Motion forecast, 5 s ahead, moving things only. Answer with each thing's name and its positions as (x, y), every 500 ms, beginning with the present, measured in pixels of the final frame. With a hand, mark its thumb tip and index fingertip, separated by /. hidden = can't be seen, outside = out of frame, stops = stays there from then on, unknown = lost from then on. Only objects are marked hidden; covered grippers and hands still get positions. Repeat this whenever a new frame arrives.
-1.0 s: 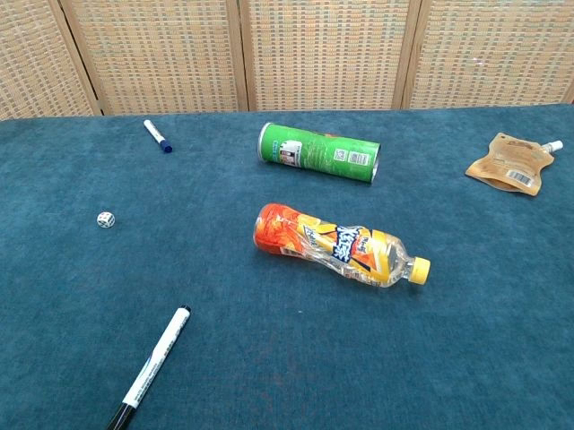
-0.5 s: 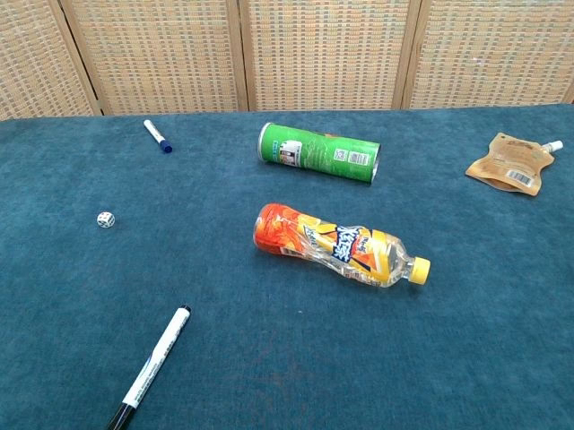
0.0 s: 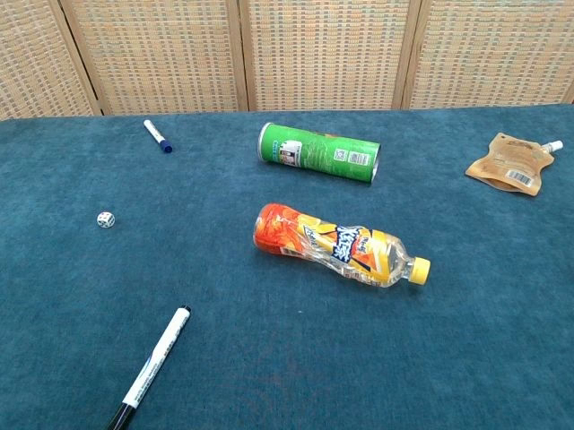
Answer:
robot hand: outside outside outside outside (37, 197)/(54, 170) (62, 211)/(77, 187) (77, 215)/(90, 194) (92, 222)/(103, 203) (100, 222)/(109, 204) (101, 225)/(109, 209) (101, 226)/(107, 213)

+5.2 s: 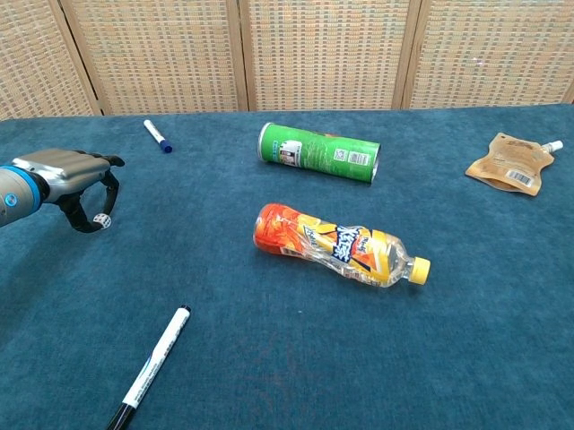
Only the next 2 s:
small white die: (102, 221) (113, 189) (145, 140) (159, 178) (152, 219)
robot hand: (100, 226)/(105, 214) (111, 193)/(117, 181) (138, 135)/(145, 118) (137, 120)/(149, 97) (127, 116)/(148, 77)

